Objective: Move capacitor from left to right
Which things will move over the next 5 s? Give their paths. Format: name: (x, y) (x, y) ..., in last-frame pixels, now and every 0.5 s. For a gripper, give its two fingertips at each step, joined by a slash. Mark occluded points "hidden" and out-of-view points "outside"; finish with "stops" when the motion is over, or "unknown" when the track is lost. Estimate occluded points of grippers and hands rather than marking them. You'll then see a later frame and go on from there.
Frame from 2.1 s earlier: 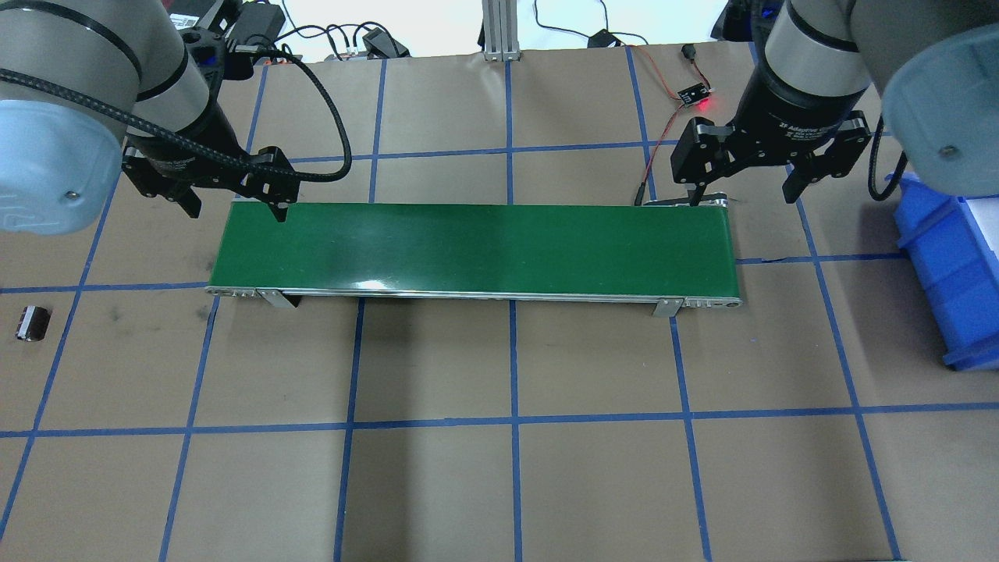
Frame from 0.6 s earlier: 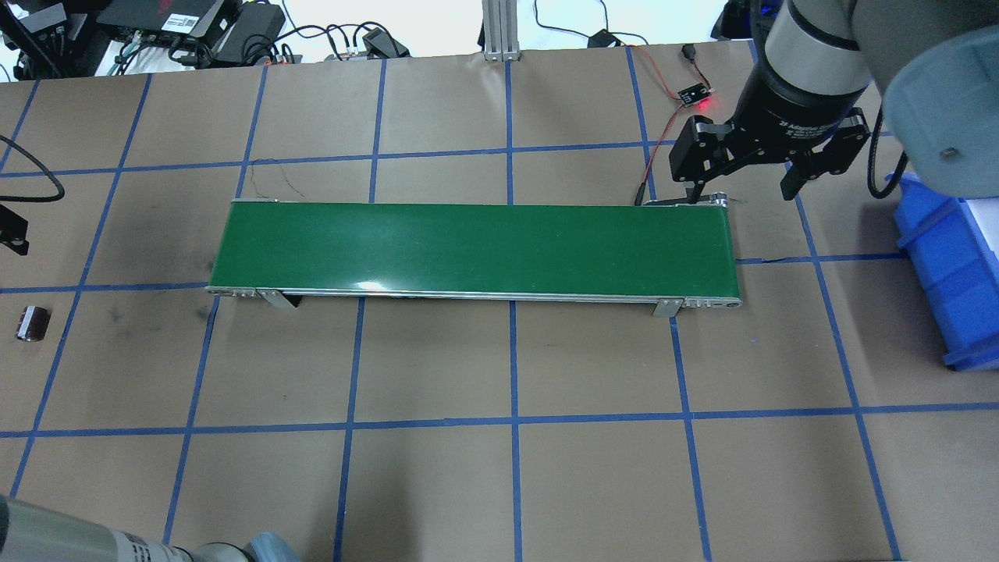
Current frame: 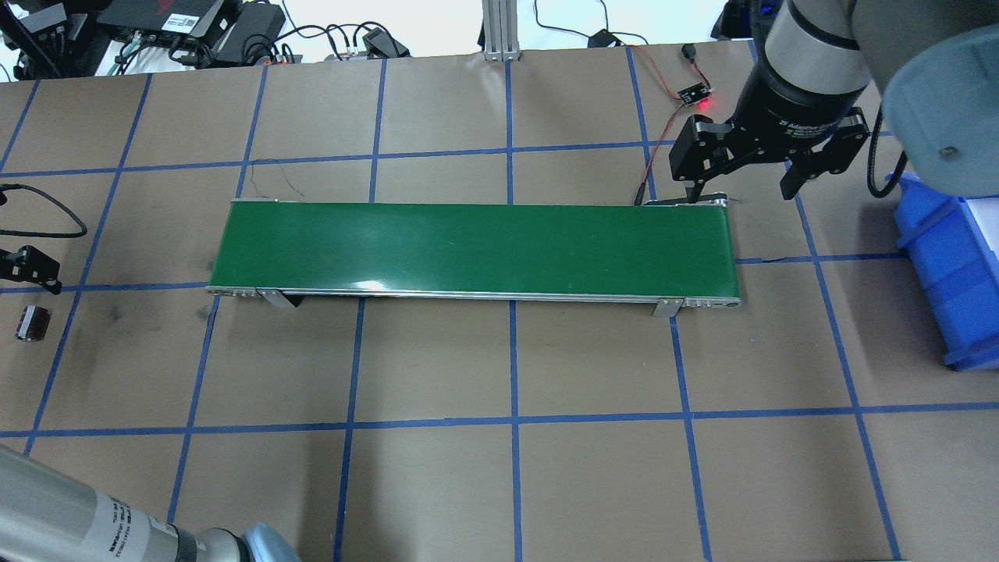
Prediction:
small black capacitor: (33, 323) (33, 323) (33, 323) (33, 323) (29, 319) (15, 304) (81, 219) (190, 178) (229, 195) (242, 210) (265, 218)
robot's left gripper: outside/(56, 291) outside/(57, 305) (1, 324)/(55, 316) (8, 330)/(49, 324) (15, 337)/(46, 333) (9, 321)/(30, 318) (62, 227)/(85, 228) (183, 183)/(204, 187) (223, 205)/(241, 208) (232, 219)/(250, 221) (234, 234)/(254, 234)

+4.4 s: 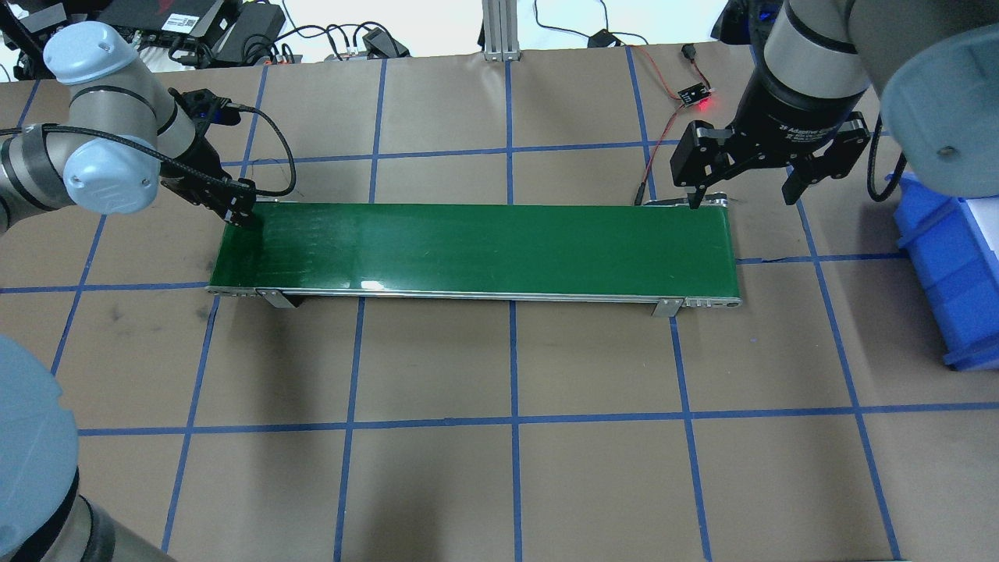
small black capacitor: (239, 209) (262, 217) (286, 226) (310, 229) (329, 229) (357, 231) (384, 232) (411, 232) (438, 233) (465, 233) (493, 233)
robot's left gripper: (232, 218)/(250, 221) (233, 232)/(254, 233) (218, 219)/(267, 219) (230, 173)/(296, 173) (227, 158)/(299, 159) (214, 152)/(288, 154) (211, 149)/(285, 154) (206, 142)/(280, 155) (203, 139)/(277, 153) (203, 137)/(276, 152) (187, 135)/(261, 154)
robot's right gripper: (694, 198)/(780, 193) (694, 197)/(781, 193) (694, 197)/(780, 193) (685, 191)/(768, 189) (655, 180)/(726, 178) (637, 216)/(697, 216) (626, 227)/(685, 232) (628, 227)/(687, 231) (628, 220)/(686, 225) (625, 215)/(683, 219) (615, 221)/(673, 225)

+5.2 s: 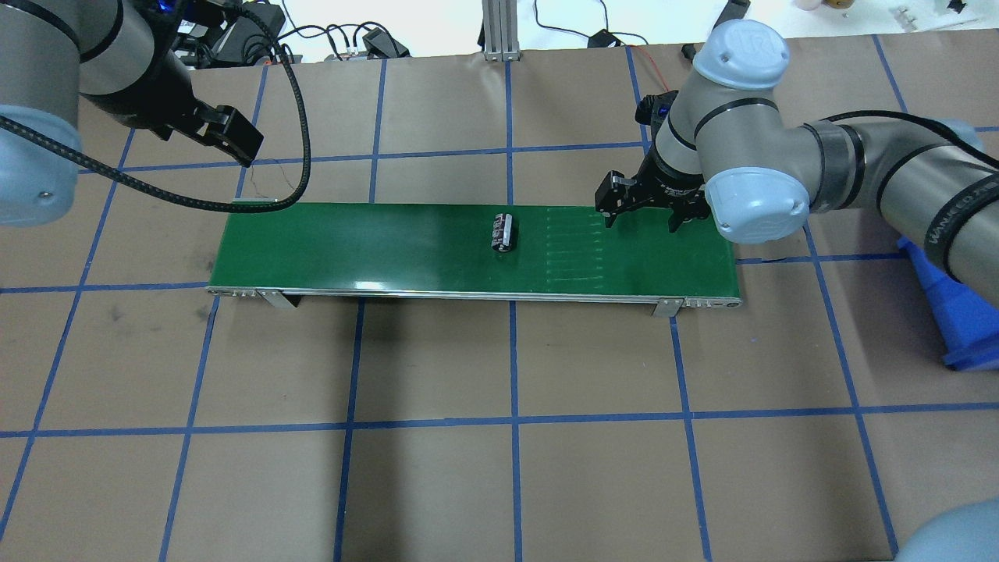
small black capacitor: (503, 233) (532, 233) (561, 233) (591, 233) (622, 234) (652, 233) (764, 210) (916, 175) hidden hidden hidden
robot's left gripper: (172, 134)/(247, 159) (166, 156)/(245, 170) (173, 185)/(253, 182) (177, 201)/(257, 197) (183, 213)/(262, 209) (187, 215)/(266, 211) (190, 213)/(269, 208) (195, 211)/(273, 203) (200, 211)/(277, 203) (203, 211)/(279, 202) (212, 209)/(288, 199)
robot's right gripper: (610, 218)/(668, 222) (605, 212)/(663, 219) (600, 213)/(658, 223) (591, 216)/(648, 226) (603, 223)/(656, 230) (637, 232)/(662, 232) (717, 192)/(739, 191) (910, 171)/(935, 166) outside (986, 235)/outside outside

